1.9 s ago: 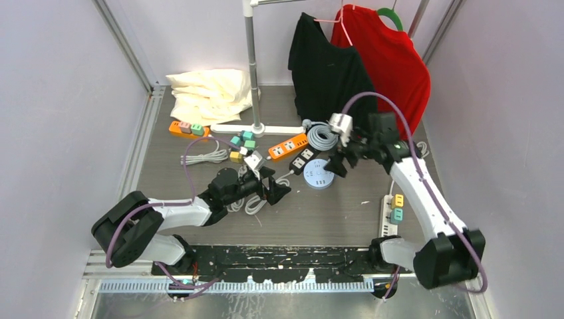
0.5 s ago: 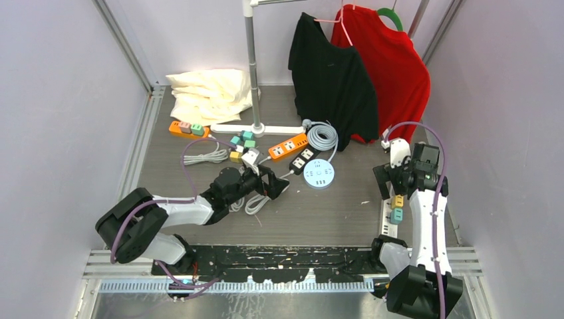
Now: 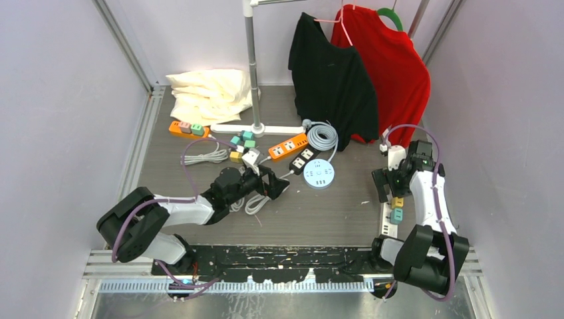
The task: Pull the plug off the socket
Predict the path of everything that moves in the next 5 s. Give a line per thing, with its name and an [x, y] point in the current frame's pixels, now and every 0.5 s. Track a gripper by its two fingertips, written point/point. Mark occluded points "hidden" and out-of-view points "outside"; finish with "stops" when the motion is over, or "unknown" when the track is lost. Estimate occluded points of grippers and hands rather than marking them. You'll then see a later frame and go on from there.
white power strip: [389, 217] [388, 217] [376, 216] [364, 212] [368, 214] [371, 215] [370, 215] [369, 214] [363, 212] [357, 209] [352, 207]
teal plug: [397, 215] [395, 215] [377, 211] [356, 207] [369, 209] [378, 211] [376, 211] [375, 211] [369, 208] [362, 205] [358, 203]
yellow plug: [398, 201] [395, 202] [378, 198] [358, 194] [368, 196] [376, 197] [375, 196] [374, 196] [370, 194] [364, 191] [361, 190]
robot's right gripper: [381, 200]/[406, 193] [376, 207]/[398, 201] [365, 203]/[381, 197] [350, 195]/[365, 189] [358, 197]/[376, 192] [364, 201]/[381, 197] [361, 207]/[376, 202] [373, 194]/[389, 186] [391, 203]/[392, 203] [373, 207]/[373, 207] [363, 206]/[363, 205]

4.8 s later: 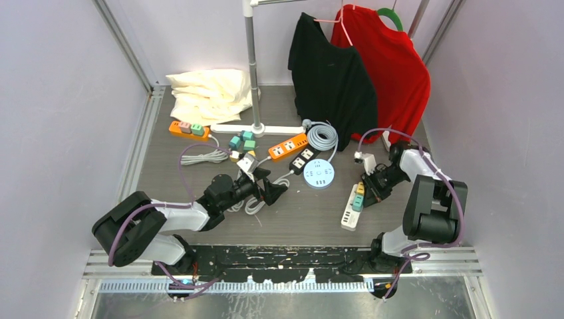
white power strip: [352, 207] [351, 206] [351, 206] [351, 206] [351, 206] [351, 206] [351, 206] [347, 204] [336, 206] [324, 205] [320, 204]
teal plug: [358, 203] [357, 203] [357, 203] [357, 203] [357, 203] [357, 202] [358, 201] [356, 200] [347, 204] [328, 199] [324, 201]
yellow plug: [360, 189] [361, 191] [362, 189] [362, 189] [362, 189] [362, 189] [362, 189] [361, 189] [355, 196] [340, 192] [337, 194]
robot's left gripper: [271, 172]/[287, 186] [271, 172]/[287, 186] [274, 173]/[288, 188] [316, 211]/[328, 241] [331, 211]/[347, 235] [334, 210]/[353, 231] [335, 209]/[353, 227] [338, 209]/[351, 222] [326, 212]/[333, 224] [309, 206]/[314, 218] [306, 202]/[310, 218]
robot's right gripper: [364, 205]/[364, 205] [368, 208]/[368, 207] [368, 199]/[370, 192] [349, 175]/[358, 165] [357, 161]/[372, 158] [358, 161]/[373, 157] [358, 161]/[373, 157] [358, 161]/[373, 158] stops

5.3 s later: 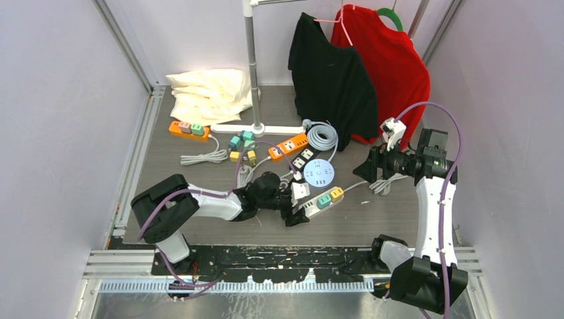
white power strip: [319, 204] [319, 204] [319, 204] [320, 204] [320, 207] [321, 211] [323, 212] stops
robot's left gripper: [306, 200]/[310, 220] [309, 192]/[317, 215] [307, 197]/[316, 219] [310, 199]/[317, 219] [312, 200]/[319, 218] [312, 203]/[318, 223] [309, 204]/[315, 224] [311, 204]/[317, 224] [312, 206]/[317, 223] stops
robot's right gripper: [354, 171]/[367, 162] [343, 212]/[337, 187] [339, 206]/[334, 188] [337, 204]/[334, 190] [338, 205]/[335, 196] [337, 216]/[332, 200] [326, 218]/[320, 202] [324, 215]/[321, 207] stops

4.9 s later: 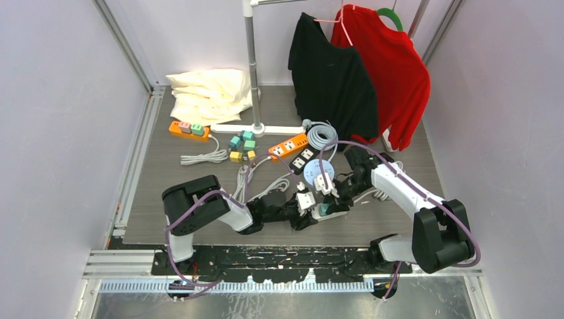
teal plug: [324, 209] [326, 209] [326, 210] [328, 205] [330, 201] [329, 194] [324, 184] hidden hidden hidden hidden
robot's left gripper: [314, 207]/[317, 219] [314, 208]/[318, 220] [316, 209]/[319, 221] [316, 207]/[320, 218] [312, 203]/[320, 222] [305, 194]/[317, 211] [302, 181]/[320, 192] [306, 180]/[325, 191] [312, 183]/[322, 188] [283, 182]/[293, 187] [241, 153]/[251, 153]
robot's right gripper: [326, 212]/[324, 205] [325, 213]/[323, 206] [327, 215]/[323, 208] [330, 216]/[326, 208] [334, 204]/[332, 196] [326, 187]/[327, 182] [319, 180]/[322, 179] [318, 180]/[321, 179] [316, 180]/[319, 179] [317, 181]/[325, 177] [318, 181]/[326, 177]

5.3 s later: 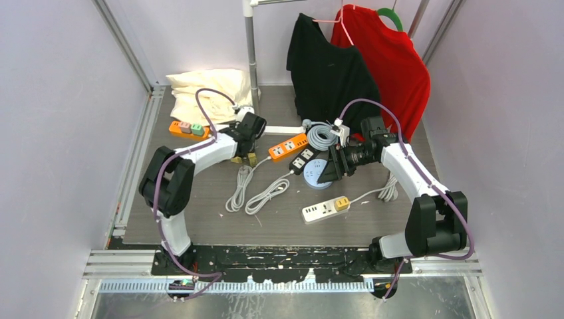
robot's left gripper: [236, 146]/[245, 146] [233, 144]/[251, 144] [271, 167]/[287, 179] [302, 187]/[310, 211] [314, 201]/[319, 227] [318, 200]/[323, 222] [318, 206]/[321, 218] stops
robot's right gripper: [318, 181]/[326, 177] [320, 182]/[327, 177] [332, 207]/[333, 183] [341, 215]/[334, 190] [342, 213]/[337, 193] [342, 213]/[338, 199] [340, 211]/[338, 202] [340, 210]/[337, 203] [341, 212]/[338, 205] [343, 211]/[341, 203] [342, 208]/[340, 200]

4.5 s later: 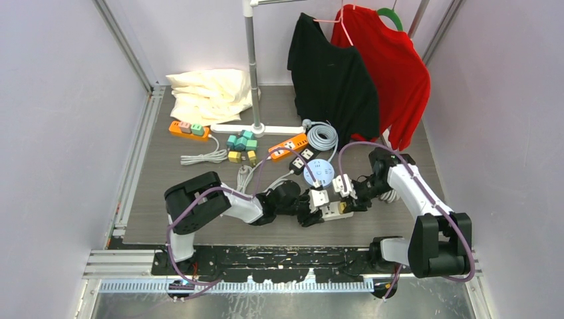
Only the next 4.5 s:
yellow plug: [344, 207] [343, 204] [343, 200] [341, 197] [335, 194] [330, 190] hidden hidden hidden hidden
robot's left gripper: [321, 206]/[324, 219] [322, 205]/[325, 217] [322, 206]/[325, 218] [315, 198]/[323, 219] [305, 187]/[321, 201] [318, 182]/[340, 192] [323, 183]/[341, 192] [321, 186]/[331, 191] [279, 179]/[289, 184] [230, 150]/[241, 149]
robot's right gripper: [342, 212]/[340, 204] [342, 208]/[341, 200] [336, 212]/[334, 204] [336, 200]/[336, 193] [331, 183]/[333, 180] [327, 184]/[330, 182] [326, 183]/[329, 182] [325, 184]/[330, 180] stops

